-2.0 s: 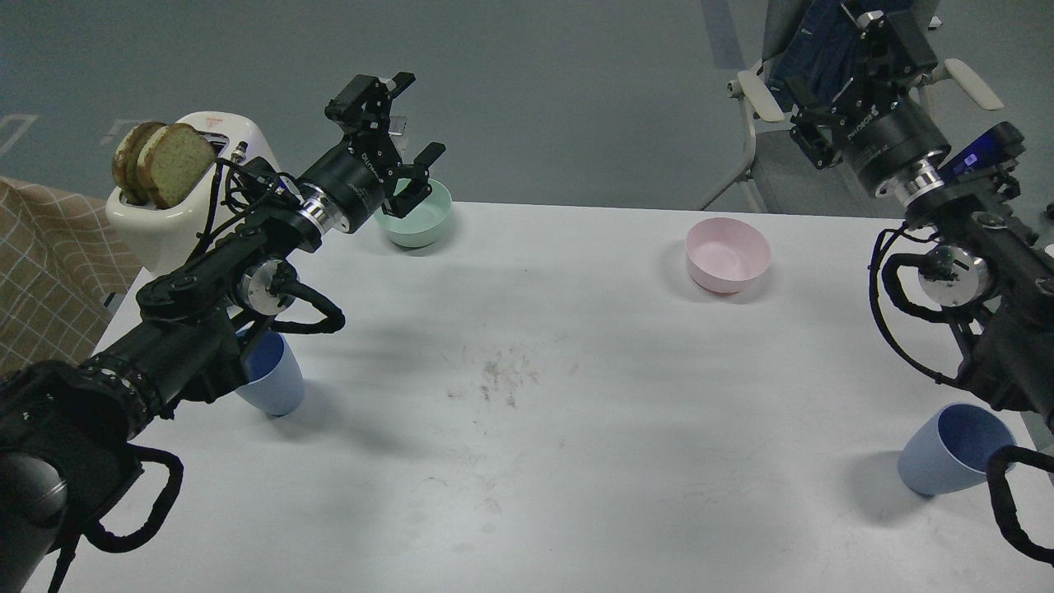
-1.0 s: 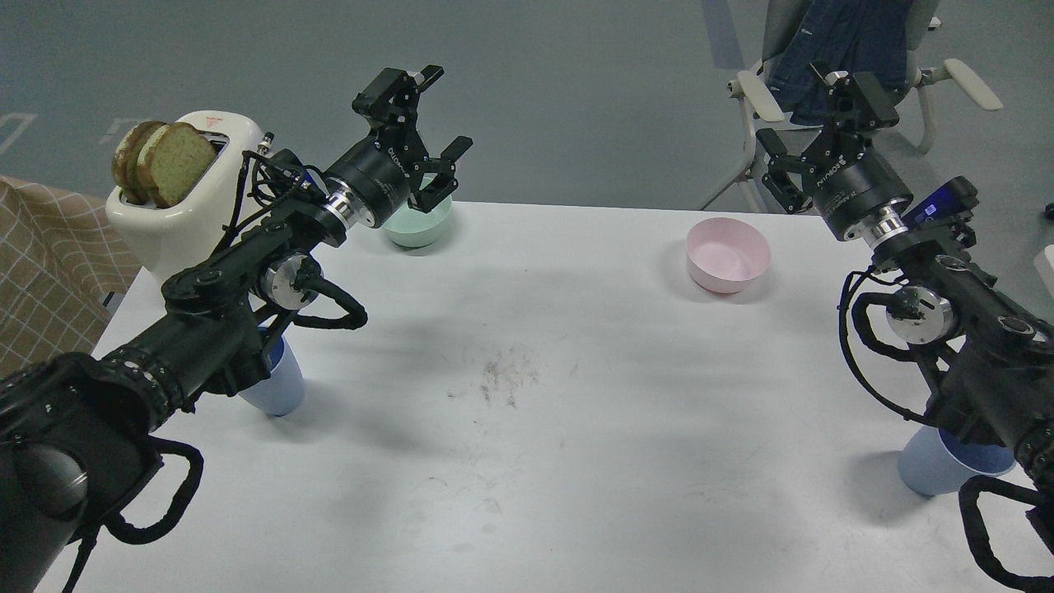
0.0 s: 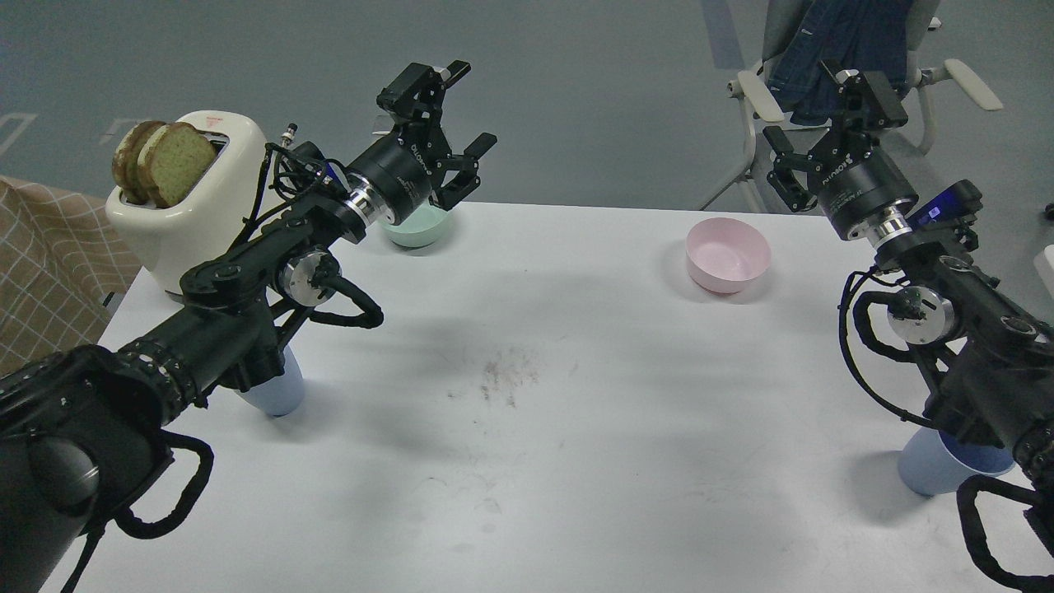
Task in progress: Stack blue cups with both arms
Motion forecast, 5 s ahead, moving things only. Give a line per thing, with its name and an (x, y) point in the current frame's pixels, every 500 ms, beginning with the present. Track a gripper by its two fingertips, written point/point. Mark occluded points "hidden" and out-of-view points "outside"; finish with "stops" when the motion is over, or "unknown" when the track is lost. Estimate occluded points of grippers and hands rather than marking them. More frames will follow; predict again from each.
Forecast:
blue cup: (262, 371) (262, 371) (262, 371) (262, 371) (262, 371) (262, 371) (262, 371) (327, 287) (560, 317) (581, 352) (595, 381)
robot's left gripper: (423, 69)/(450, 134) (428, 65)/(456, 130) (437, 23)/(430, 78) (241, 259)/(193, 246) (215, 343)/(163, 320) (218, 359)/(184, 348) (204, 356)/(204, 356) (275, 255)/(275, 255) (520, 264)/(520, 264) (570, 328)/(570, 328) (569, 350)/(564, 336)
robot's right gripper: (784, 53)/(736, 115) (784, 52)/(737, 114) (793, 49)/(745, 111) (794, 49)/(745, 111) (788, 52)/(740, 115) (787, 55)/(740, 117) (785, 60)/(738, 121) outside/(743, 66) outside outside outside

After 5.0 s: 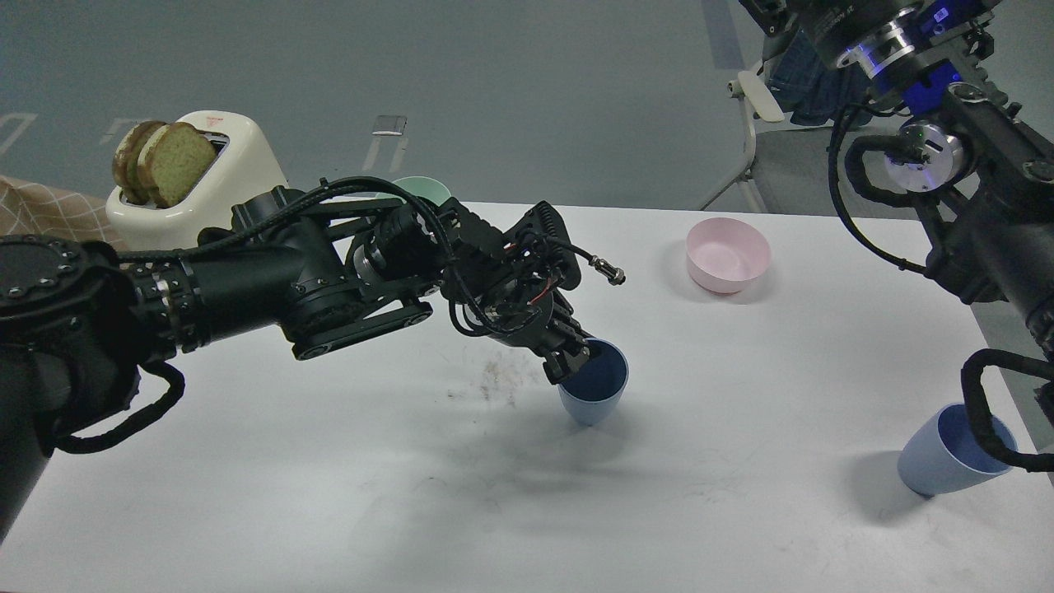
blue cup: (955, 450) (955, 450) (955, 450) (955, 450) (955, 450) (955, 450) (957, 441) (968, 393) (849, 229) (693, 290) (618, 321)
robot's left gripper: (571, 352)/(564, 334) (607, 342)/(580, 283) (567, 45)/(529, 72) (485, 1)/(483, 68) (516, 26)/(512, 89) (516, 27)/(512, 90) (515, 30)/(511, 93) (512, 38)/(508, 100) (503, 36)/(499, 98) stops
robot's right gripper: outside outside outside (1026, 192)/outside (1036, 373)/outside (953, 411)/(994, 419) (958, 429)/(958, 429) (970, 368)/(970, 368) (848, 201)/(848, 201) (683, 256)/(683, 256) (603, 290)/(603, 290)

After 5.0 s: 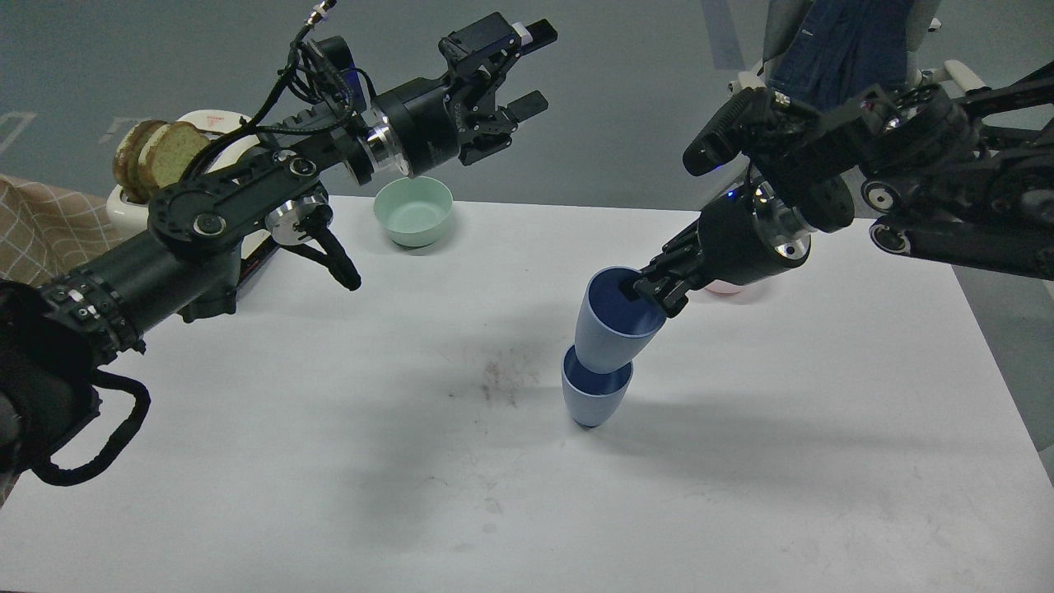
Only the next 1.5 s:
blue cup: (618, 320) (617, 341) (610, 355) (603, 356)
robot's right gripper: (603, 289)/(603, 289) (606, 307)/(606, 307) (594, 317)/(608, 293) (589, 305)/(622, 263)

